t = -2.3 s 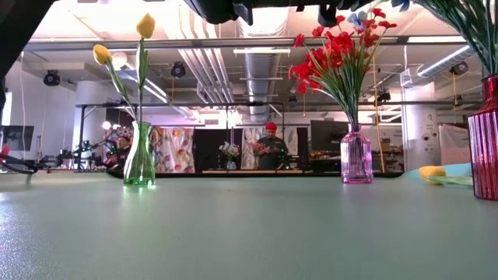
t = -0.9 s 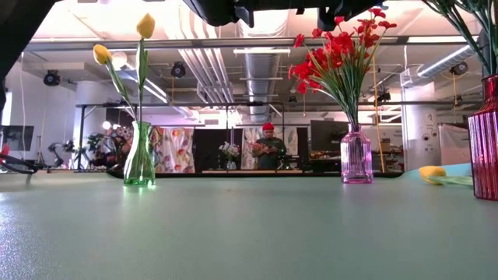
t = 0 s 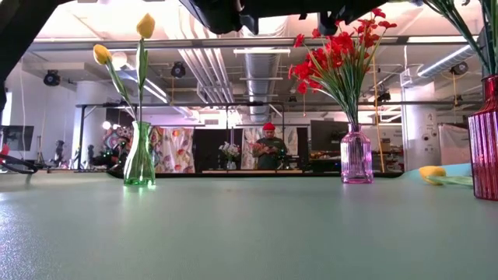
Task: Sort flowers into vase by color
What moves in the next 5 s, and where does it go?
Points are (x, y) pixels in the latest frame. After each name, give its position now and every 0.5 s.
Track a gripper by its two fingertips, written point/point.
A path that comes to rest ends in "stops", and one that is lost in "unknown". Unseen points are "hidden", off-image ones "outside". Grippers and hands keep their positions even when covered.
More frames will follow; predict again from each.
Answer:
red ribbed glass vase: (487, 142) (487, 142) (487, 142) (487, 142) (487, 142) (487, 142) (490, 144) (493, 146) stops
blue flower bunch: (465, 17) (463, 18) (460, 20) (458, 21) (457, 22) (456, 23) (461, 20) (465, 17) (470, 14) (467, 14) (466, 16)

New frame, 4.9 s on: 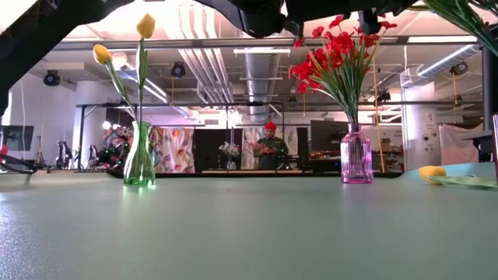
blue flower bunch: (490, 12) (484, 26) (489, 16) (489, 16) (488, 16) (486, 19) (486, 22) (486, 22) (486, 21) (488, 18) (489, 17)
robot's left gripper: outside outside outside outside outside outside outside outside outside outside (463, 7)/outside

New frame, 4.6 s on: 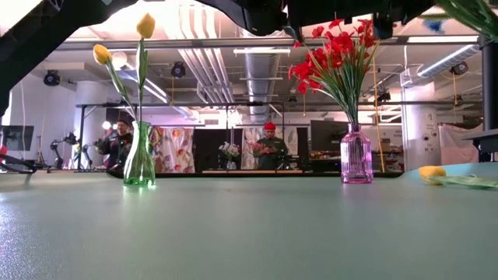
blue flower bunch: (473, 16) (475, 18) (486, 21) (493, 25) hidden hidden hidden hidden hidden hidden hidden
robot's left gripper: outside (463, 10)/outside outside outside outside outside outside outside outside outside outside
robot's right gripper: outside outside outside outside outside outside outside outside outside outside outside/(461, 14)

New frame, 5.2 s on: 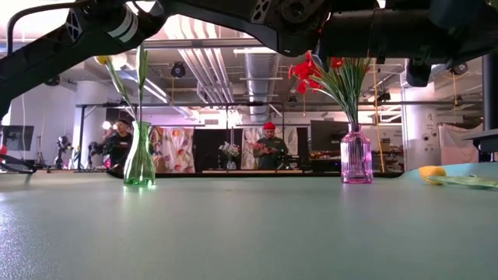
robot's right gripper: outside/(461, 15) (423, 1)/(456, 26) (404, 15)/(434, 36) (389, 19)/(412, 34) (379, 12)/(400, 20) (381, 4)/(399, 15) outside/(417, 20) outside/(433, 17) outside/(422, 6) stops

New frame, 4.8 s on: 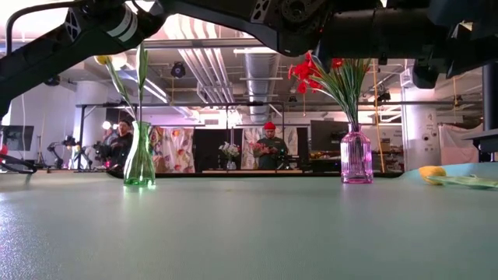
blue flower bunch: hidden (481, 90) (478, 88) (480, 81) (490, 54) (490, 51) (488, 48) (486, 39) (483, 33) (478, 32) (477, 29)
robot's left gripper: outside outside outside outside outside outside (493, 62)/outside (452, 73)/(480, 46) (451, 70)/(478, 43) (472, 37)/outside (472, 33)/outside
robot's right gripper: outside/(420, 5) outside/(419, 5) outside/(419, 5) outside/(419, 5) outside/(418, 5) outside/(416, 6) outside/(415, 6) outside/(413, 6) outside/(406, 1) outside outside

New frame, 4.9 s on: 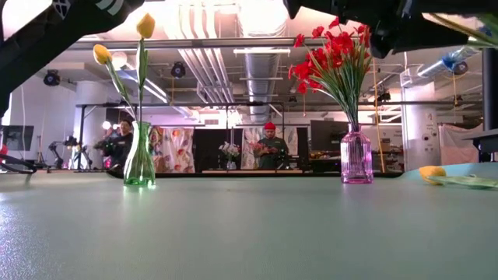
blue flower bunch: (478, 30) (476, 26) (474, 22) (472, 18) (466, 14) (444, 18) (411, 28) (377, 37) (358, 40) (338, 39) (324, 53)
blue flower bunch: (490, 20) (489, 17) (488, 15) (487, 12) (485, 11) (474, 12) (457, 15) (440, 17) (429, 57) (423, 97) (414, 135)
robot's left gripper: (467, 38)/outside (469, 42)/(496, 15) (470, 42)/outside (461, 25)/outside (451, 29)/outside (442, 11)/outside (383, 9)/outside (306, 72)/(305, 58) (247, 84)/(242, 88) (239, 41)/(234, 39) (237, 21)/(234, 14)

